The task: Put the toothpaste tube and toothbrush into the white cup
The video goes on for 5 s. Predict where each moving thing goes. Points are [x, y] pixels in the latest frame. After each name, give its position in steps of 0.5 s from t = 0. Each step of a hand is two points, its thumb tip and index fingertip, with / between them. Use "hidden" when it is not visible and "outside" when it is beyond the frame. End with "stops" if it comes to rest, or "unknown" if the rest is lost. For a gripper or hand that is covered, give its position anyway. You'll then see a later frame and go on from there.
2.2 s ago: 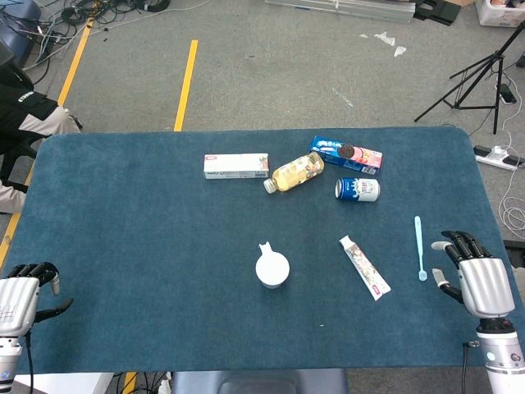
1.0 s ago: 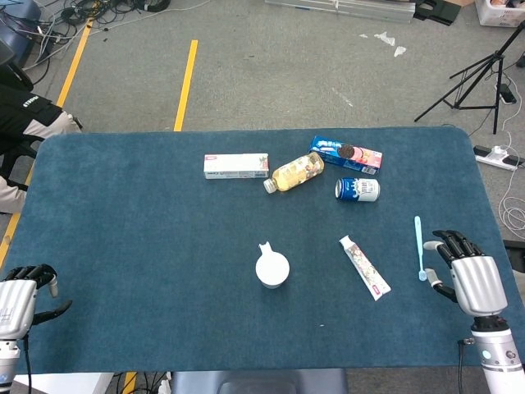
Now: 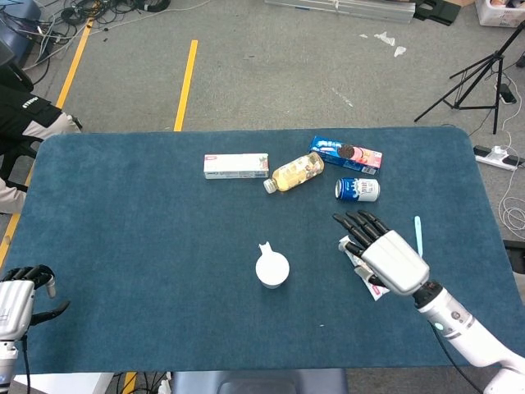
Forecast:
white cup: [272, 268] [272, 268] [272, 268] [272, 268] [272, 268] [272, 268] [274, 265] [277, 263] [284, 262] [302, 259] [322, 262]
right robot hand: [356, 268]/[340, 247] [318, 277]/[302, 260] [300, 281]/[286, 267] [288, 281]/[277, 270] [287, 280]/[276, 269] [286, 279]/[276, 269] [286, 278]/[278, 269] [288, 276]/[281, 268] [295, 274]/[289, 266] [314, 273]/[307, 265] [334, 277]/[327, 270]

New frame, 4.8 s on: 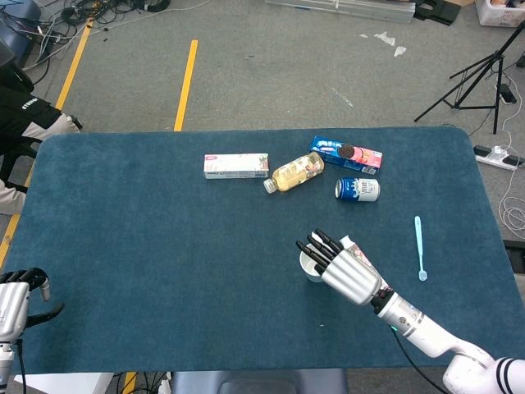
white cup: [316, 259] [328, 267] [331, 273] [336, 275] stops
right robot hand: [328, 274]/[322, 267] [340, 281]/[334, 274] [343, 287]/[336, 280] [347, 288]/[339, 281] [354, 289]/[337, 282] [367, 268]/[384, 271] [383, 257]/[402, 271] [382, 261]/[401, 275] [368, 271]/[389, 281] [360, 276]/[381, 284] [364, 272]/[385, 279]

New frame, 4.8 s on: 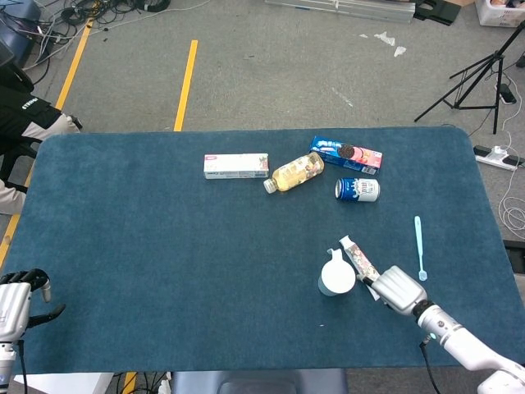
toothpaste tube: [365, 268] [370, 256] [374, 248] [376, 245] [376, 245] [376, 245] [376, 245] [376, 246] [377, 245] [381, 241] [375, 235]
right robot hand: [358, 277]/[380, 284] [372, 265]/[392, 271] [385, 248]/[402, 255] [394, 249]/[395, 243] [387, 258]/[374, 238] [376, 258]/[363, 239] [369, 260]/[358, 241] [366, 259]/[357, 245] [365, 257]/[359, 245] [374, 250]/[369, 237] [379, 241]/[374, 227]

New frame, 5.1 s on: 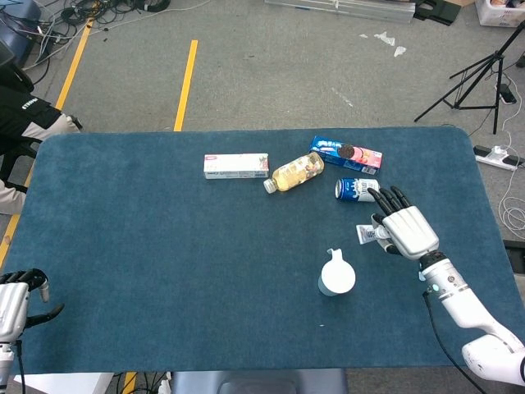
toothpaste tube: [373, 234] [367, 229] [364, 237] [359, 258] [358, 264] [358, 271] [355, 274] [346, 275] [341, 275] stops
right robot hand: [379, 239]/[375, 225] [376, 236]/[372, 222] [373, 249]/[369, 232] [369, 268]/[364, 251] [364, 273]/[360, 257] [363, 277]/[358, 262] [360, 280]/[355, 265] [349, 280]/[344, 266] [343, 281]/[337, 266] stops

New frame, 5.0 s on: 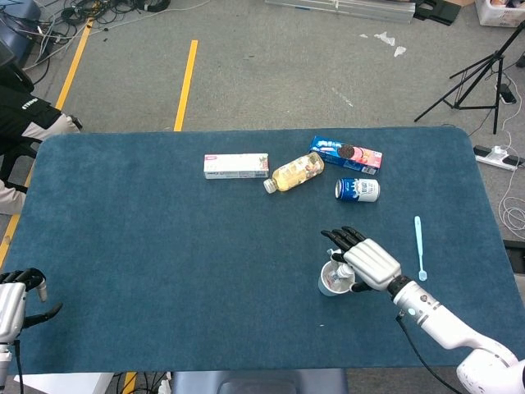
right robot hand: [342, 280]/[335, 265] [342, 280]/[328, 261] [344, 282]/[321, 254] [346, 282]/[319, 248] [356, 274]/[330, 236] [393, 260]/[375, 214] [433, 256]/[432, 208] [436, 265]/[444, 225] [431, 268]/[440, 236] [426, 265]/[435, 240] [424, 266]/[432, 246]

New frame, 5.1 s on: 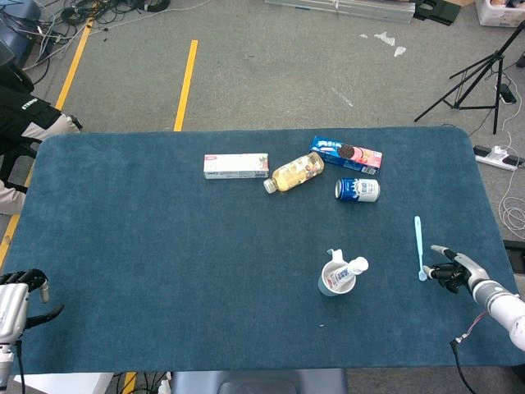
light blue toothbrush: [420, 248] [420, 248] [418, 247] [411, 245] [401, 242] [392, 240] stops
right robot hand: [424, 267]/[431, 247] [420, 269]/[427, 249] [414, 269]/[422, 250] [404, 269]/[412, 248] [393, 267]/[400, 245] [380, 268]/[387, 245] [383, 270]/[384, 244] [396, 249]/[392, 227] [402, 229]/[399, 212] [396, 231]/[393, 213] [399, 235]/[395, 217]

